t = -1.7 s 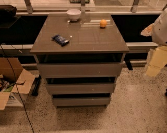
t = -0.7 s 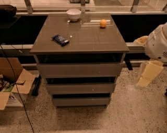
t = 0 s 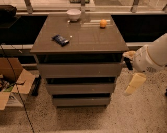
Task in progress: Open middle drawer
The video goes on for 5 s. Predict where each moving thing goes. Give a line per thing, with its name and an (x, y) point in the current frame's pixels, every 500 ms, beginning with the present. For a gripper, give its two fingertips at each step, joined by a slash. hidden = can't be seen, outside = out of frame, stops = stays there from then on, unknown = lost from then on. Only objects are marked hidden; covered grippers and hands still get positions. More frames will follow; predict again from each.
robot gripper: (123, 55)/(126, 95) (120, 60)/(123, 97) (116, 65)/(119, 100) (112, 70)/(113, 103) (110, 74)/(108, 104) (108, 77)/(104, 105) (107, 78)/(101, 104) (106, 79)/(98, 103) (105, 80)/(95, 101) (104, 80)/(94, 100) (104, 80)/(93, 98)

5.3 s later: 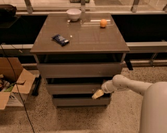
gray drawer: (81, 86) (81, 86) (81, 87) (81, 88) (81, 89) (81, 89) (81, 89) (81, 90) (81, 92) stops
robot gripper: (104, 80)/(93, 98) (103, 81)/(94, 94) (101, 84)/(97, 90) (100, 85)/(94, 93) (101, 84)/(94, 96) (102, 82)/(94, 99) (103, 82)/(96, 100) (102, 88)/(98, 99) (101, 92)/(99, 100) (102, 90)/(99, 103) (103, 88)/(99, 105)

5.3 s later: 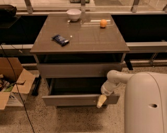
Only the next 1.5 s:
gray drawer: (81, 92) (81, 93) (81, 96) (81, 98)
robot gripper: (103, 86)/(98, 107) (103, 89)/(101, 108) (103, 98)/(103, 109) (104, 102)/(104, 113)

